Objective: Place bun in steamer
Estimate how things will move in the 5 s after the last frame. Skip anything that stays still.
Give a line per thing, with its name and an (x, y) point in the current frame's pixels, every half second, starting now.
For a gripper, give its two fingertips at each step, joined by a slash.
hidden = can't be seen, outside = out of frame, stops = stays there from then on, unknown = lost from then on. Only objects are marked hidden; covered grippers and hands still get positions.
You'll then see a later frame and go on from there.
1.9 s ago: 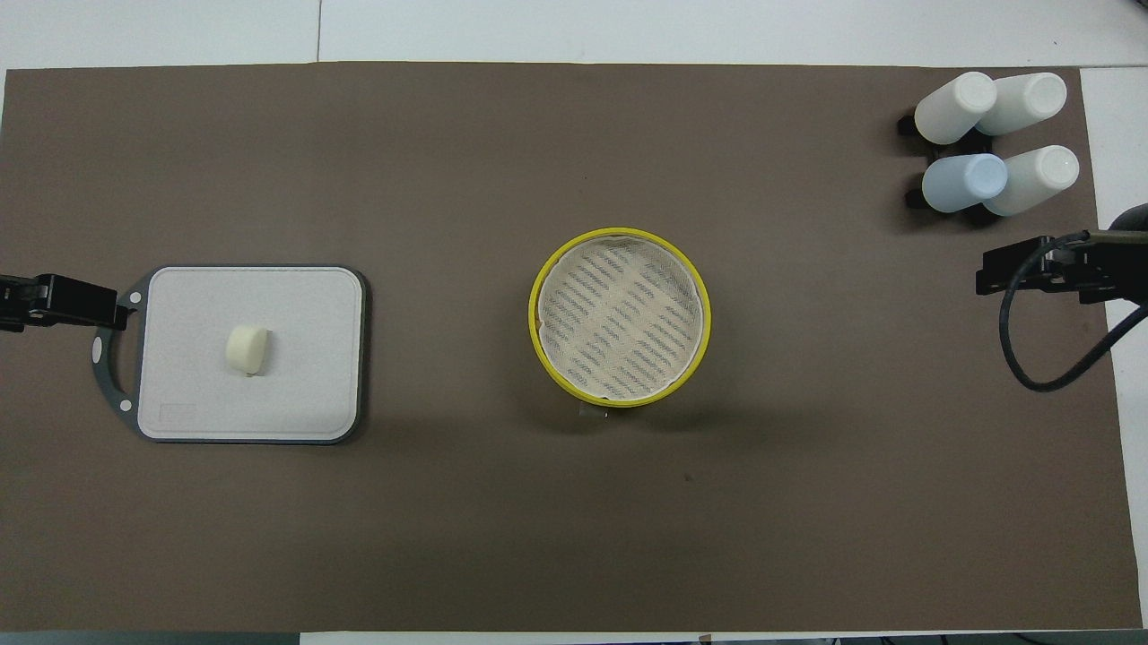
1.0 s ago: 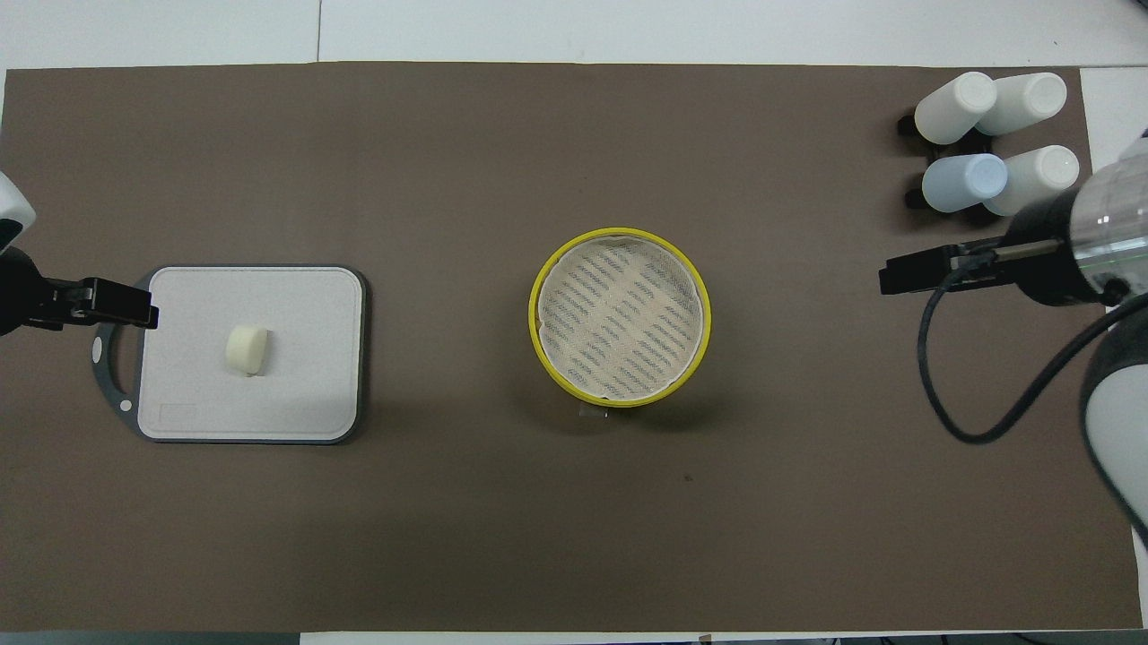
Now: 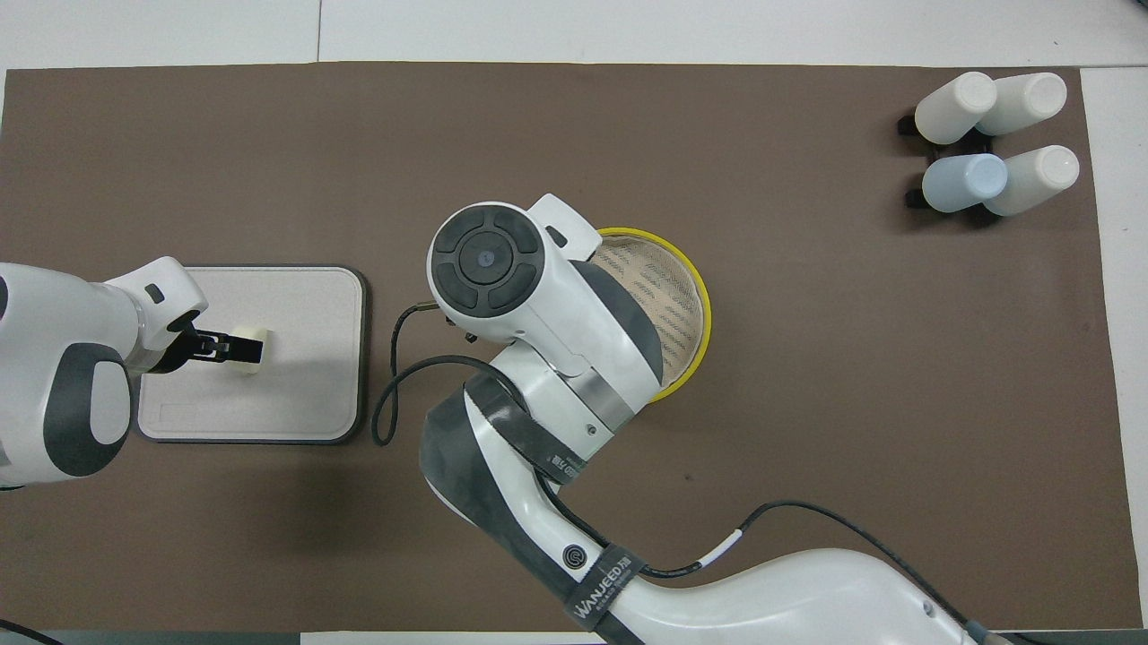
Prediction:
pale bun: (248, 349) (248, 349) (248, 349) (248, 349) (230, 338) (340, 311) hidden hidden hidden hidden (606, 314)
yellow-rimmed woven steamer lid: (619, 317) (619, 317) (619, 317) (619, 317) (653, 297) (787, 236) (905, 200) (942, 206) (932, 219) (881, 225) (815, 235)
robot's left gripper: (252, 350)/(186, 344) (264, 349)/(202, 337) (271, 349)/(214, 336) (257, 346)/(236, 342) (243, 336)/(223, 332) (326, 289)/(303, 290) (529, 295)/(506, 299) (605, 307)/(584, 310) (611, 309)/(583, 312) (623, 299)/(557, 309) (471, 250)/(390, 267)
robot's right gripper: (561, 307)/(487, 313) (556, 309)/(487, 316) (547, 323)/(512, 327) (536, 326)/(530, 326) (553, 310)/(547, 311) (696, 248)/(689, 250) (832, 221)/(825, 223) (864, 237)/(858, 240) (856, 251)/(850, 253) (837, 249)/(831, 251) (750, 257)/(744, 259)

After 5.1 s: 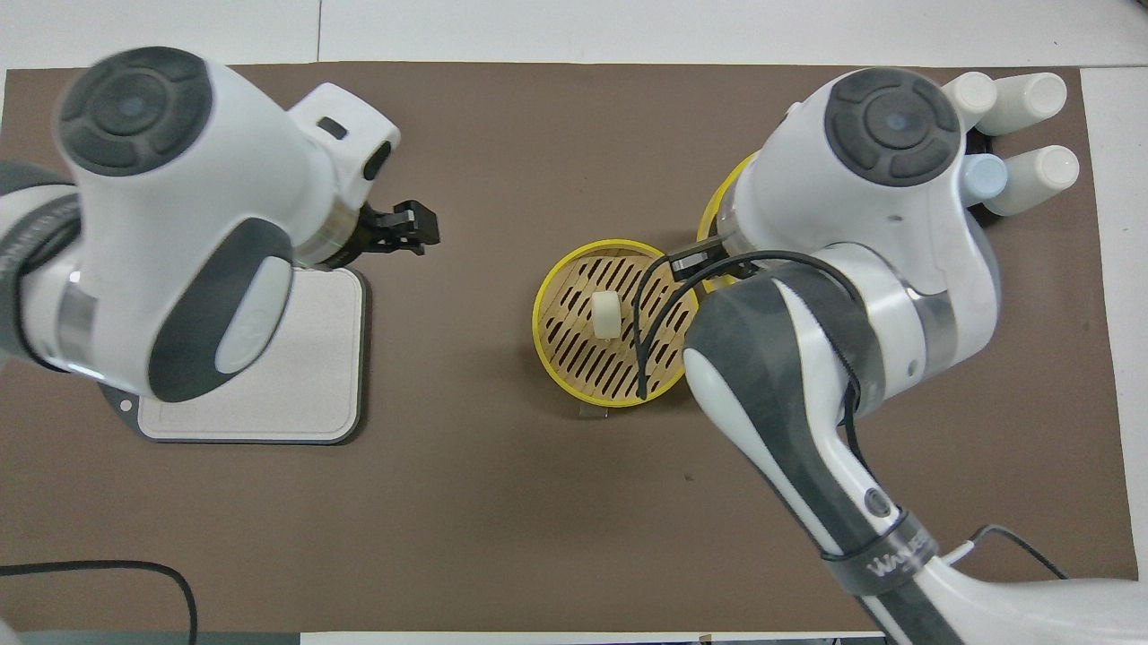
yellow-rimmed woven steamer lid: (802, 237) (677, 269) (618, 286) (621, 296) (624, 303) (618, 308) (616, 306) (620, 312) stops
robot's left gripper: (420, 243)/(336, 260) (176, 252)/(81, 265) (173, 280)/(79, 291) (181, 285)/(89, 298) stops
robot's right gripper: (719, 266)/(713, 268) (574, 280)/(567, 281) (526, 306)/(520, 308) (541, 312)/(535, 314) (541, 318)/(535, 320) (534, 319)/(527, 320) (532, 318)/(526, 319) (536, 325)/(531, 326) (539, 327)/(533, 328) (538, 328)/(532, 329) (555, 326)/(515, 331)

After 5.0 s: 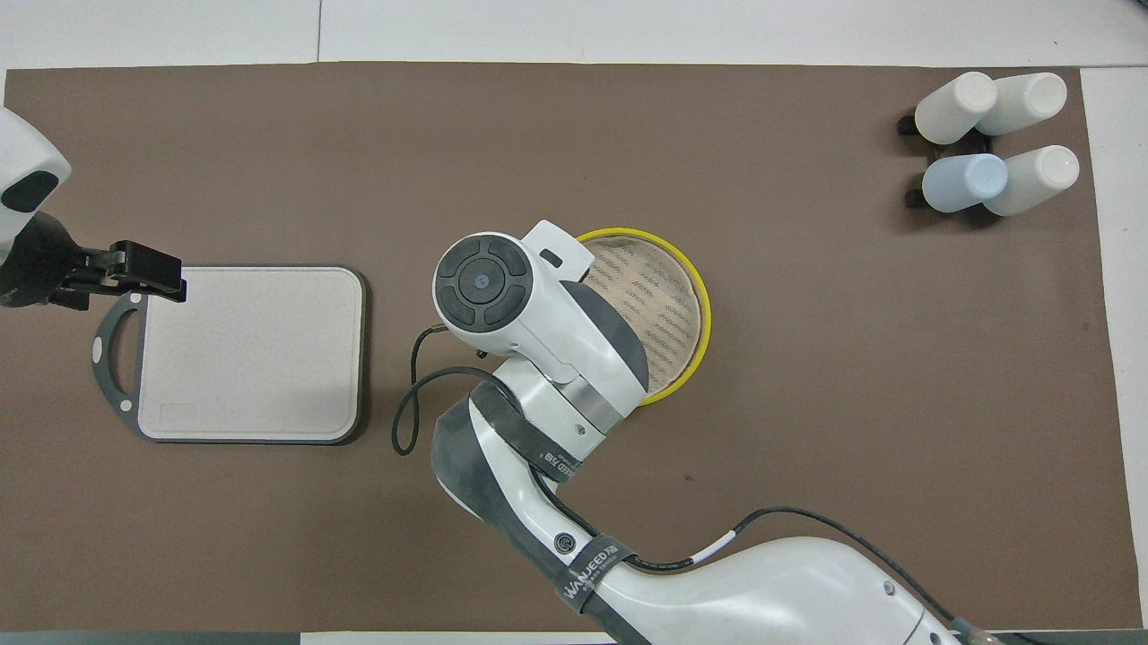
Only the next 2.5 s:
robot's right gripper: (553, 326)/(517, 331) (615, 278)/(541, 280) (817, 237)/(731, 234) (952, 274)/(858, 271) (991, 301)/(897, 294) (992, 299)/(900, 294)

